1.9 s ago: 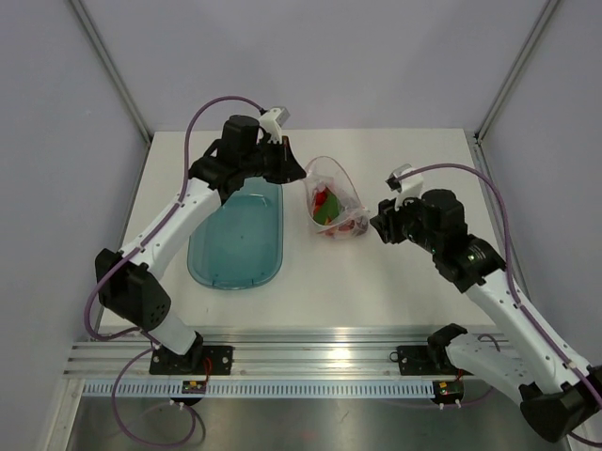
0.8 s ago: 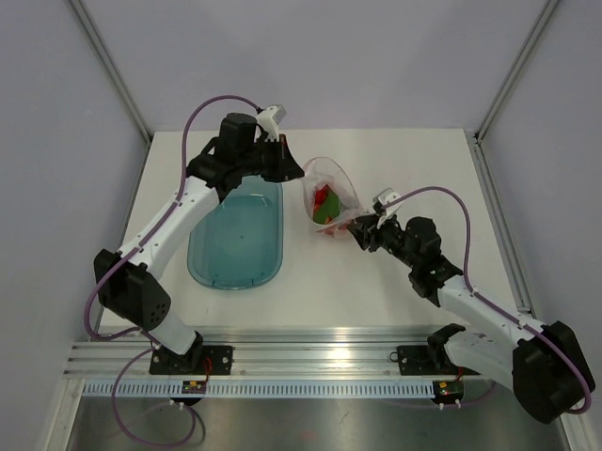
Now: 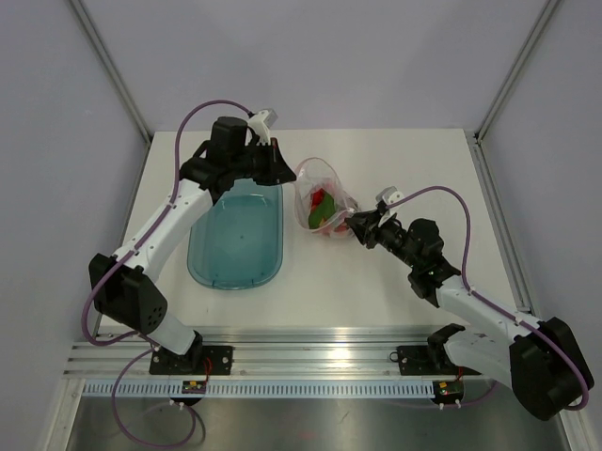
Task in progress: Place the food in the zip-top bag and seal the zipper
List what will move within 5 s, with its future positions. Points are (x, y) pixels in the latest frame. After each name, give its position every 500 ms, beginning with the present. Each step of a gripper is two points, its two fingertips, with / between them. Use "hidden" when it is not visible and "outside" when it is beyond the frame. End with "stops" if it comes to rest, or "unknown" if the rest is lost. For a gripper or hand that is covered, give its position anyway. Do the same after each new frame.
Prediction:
clear zip-top bag with pink zipper: (325, 200) (324, 201) (325, 203) (330, 207) (330, 207) (331, 211) stops
red fruit bunch with green leaves: (328, 212) (329, 212) (331, 213) (338, 218) (340, 219) (340, 221) (340, 222) (340, 225) (340, 229) stops
robot's left gripper: (296, 177)/(296, 177) (296, 178)/(296, 178) (277, 170)/(297, 183) (329, 190)/(338, 220) (348, 201)/(350, 230) (360, 211)/(359, 232) (361, 217)/(360, 229) (361, 222)/(361, 223) (356, 218)/(356, 218) stops
robot's right gripper: (346, 218)/(350, 214) (345, 215)/(345, 215) (352, 215)/(352, 215) (357, 219)/(357, 219) (357, 220)/(357, 220) (356, 220)/(356, 220) (357, 221)/(357, 221) (358, 222)/(358, 222) (357, 220)/(357, 220) (351, 222)/(352, 221) (352, 218)/(352, 218)

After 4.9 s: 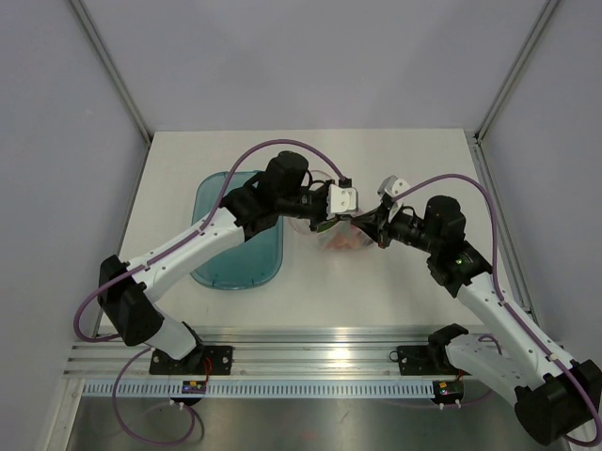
robot's left gripper: (354, 218)/(354, 218) (354, 219)/(354, 220) (353, 223)/(353, 223) (354, 221)/(354, 221) (354, 217)/(354, 218) (353, 216)/(353, 216) (350, 215)/(350, 216) (352, 210)/(352, 211) (354, 204)/(354, 205) (349, 199)/(349, 199) (346, 203)/(346, 203)
robot's right gripper: (352, 219)/(352, 219) (365, 202)/(365, 202) (363, 218)/(368, 213) (352, 232)/(358, 223) (351, 217)/(351, 217) (360, 209)/(360, 209) (354, 223)/(361, 213) (344, 225)/(351, 215) (345, 206)/(345, 206) (358, 210)/(358, 210) (358, 225)/(367, 212)

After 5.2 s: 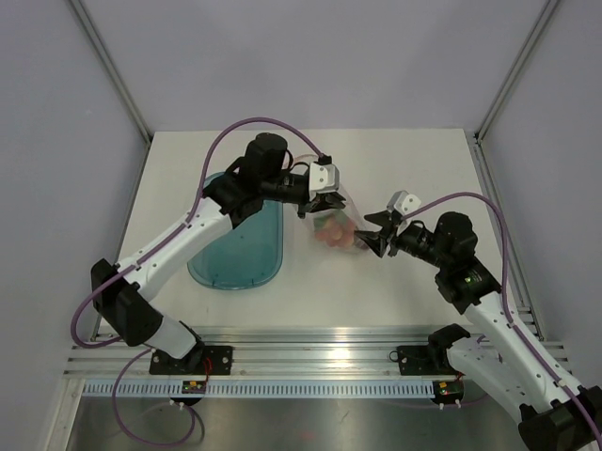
clear zip-top bag with pink zipper: (329, 207) (325, 213) (325, 219) (324, 220) (324, 219) (331, 227) (340, 234) (342, 232) (340, 228) (323, 205) (303, 241)
red fruit bunch with green leaves: (336, 228) (331, 237) (329, 242) (329, 243) (327, 243) (337, 247) (343, 245) (345, 242) (344, 241) (325, 216) (312, 228)
robot's left gripper: (346, 204)/(346, 205) (338, 210)/(338, 210) (336, 214)/(336, 215) (337, 215)/(337, 216) (336, 213)/(336, 214) (338, 216)/(338, 217) (321, 207)/(321, 208) (293, 191)/(293, 191) (282, 191)/(282, 192) (282, 144)/(293, 164) (243, 142)/(268, 175)
robot's right gripper: (355, 231)/(364, 217) (351, 245)/(351, 245) (355, 244)/(359, 237) (336, 232)/(343, 215) (325, 218)/(325, 218) (339, 221)/(339, 221) (352, 219)/(352, 219) (364, 216)/(364, 216) (365, 213)/(365, 213) (354, 179)/(384, 157) (404, 190)/(441, 192)

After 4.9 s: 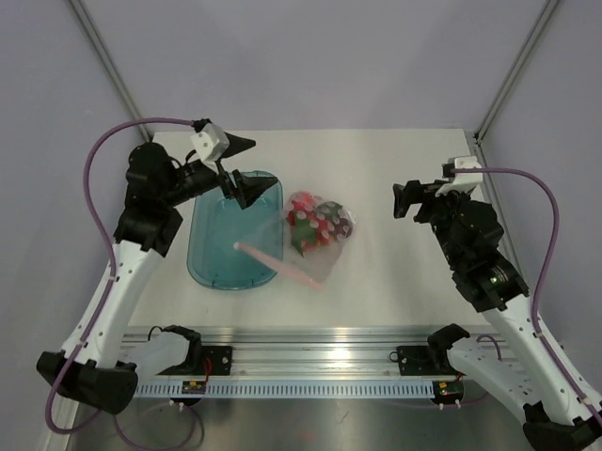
clear zip-top bag with pink zipper: (303, 239) (303, 247) (303, 247) (303, 247) (304, 246) (303, 231) (308, 232) stops
red fruit bunch with green leaves: (311, 226) (313, 232) (313, 232) (314, 232) (314, 232) (315, 229) (317, 238) stops
robot's left gripper: (256, 143)/(277, 177) (236, 162)/(263, 186) (226, 203)/(256, 206) (203, 221)/(235, 216) (193, 224)/(226, 217) (200, 224)/(232, 218) (229, 206)/(256, 223) (238, 212)/(259, 240) (254, 222)/(268, 249) (273, 227)/(276, 235) (275, 223)/(276, 228)
robot's right gripper: (396, 184)/(433, 180) (398, 204)/(434, 208) (374, 226)/(407, 228) (306, 288)/(329, 260) (298, 297)/(303, 284) (312, 254)/(312, 254) (339, 235)/(339, 235) (340, 228)/(340, 228) (343, 226)/(343, 226) (344, 228)/(344, 228) (337, 233)/(354, 215)

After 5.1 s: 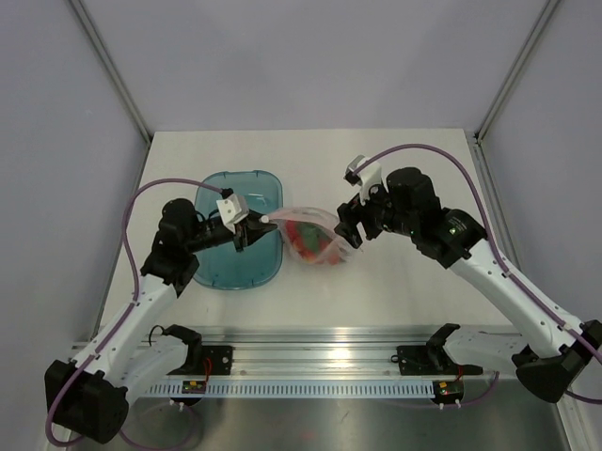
clear zip-top bag with pink zipper: (313, 234) (306, 230) (305, 225) (310, 220) (320, 223) (329, 227) (328, 229) (328, 231) stops
red fruit bunch with green leaves: (312, 241) (304, 245) (300, 244) (303, 241) (315, 237) (327, 234) (326, 235) stops
teal plastic tray: (236, 230) (230, 233) (226, 235) stops
robot's left gripper: (275, 220)/(277, 224) (275, 205)/(277, 208) (274, 198)/(276, 201) (277, 194)/(278, 195) (290, 173)/(290, 173) (301, 218)/(301, 218) (296, 221)/(296, 221) (294, 220)/(296, 223) (282, 223)/(290, 245) (290, 231)/(295, 251) (295, 229)/(298, 240)
robot's right gripper: (336, 228)/(356, 208) (320, 222)/(337, 196) (339, 244)/(358, 220) (349, 207)/(349, 207) (374, 172)/(374, 172) (374, 218)/(396, 207) (332, 240)/(348, 217) (348, 223)/(348, 223) (356, 216)/(356, 216) (347, 221)/(347, 221) (344, 221)/(344, 221)

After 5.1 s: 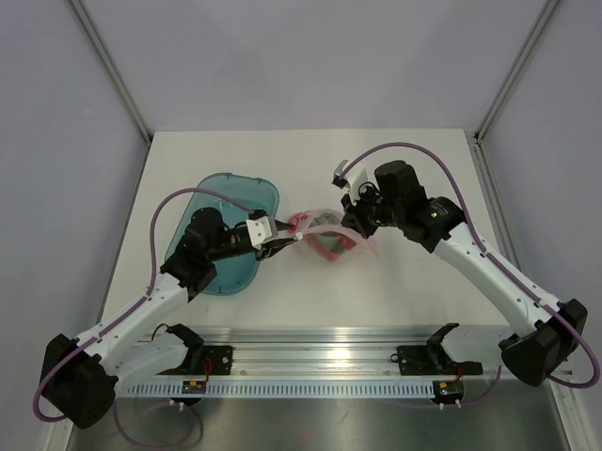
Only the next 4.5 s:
clear zip-top bag with pink zipper: (328, 234) (330, 231) (329, 224) (325, 221) (325, 219) (327, 220) (329, 220) (330, 221) stops
red fruit bunch with green leaves: (327, 240) (327, 237) (325, 231) stops
robot's left gripper: (295, 228)/(298, 238) (302, 225)/(302, 225) (299, 209)/(299, 209) (299, 206)/(299, 206) (286, 192)/(286, 192) (286, 193)/(286, 193) (288, 195)/(288, 195) (287, 202)/(287, 202) stops
robot's right gripper: (343, 222)/(343, 222) (341, 231)/(348, 221) (351, 231)/(367, 211) (368, 234)/(372, 230) (375, 218)/(375, 218) (376, 218)/(385, 212) (379, 205)/(380, 205) (383, 200)/(383, 200) (371, 202)/(388, 192) (312, 205)/(321, 191)

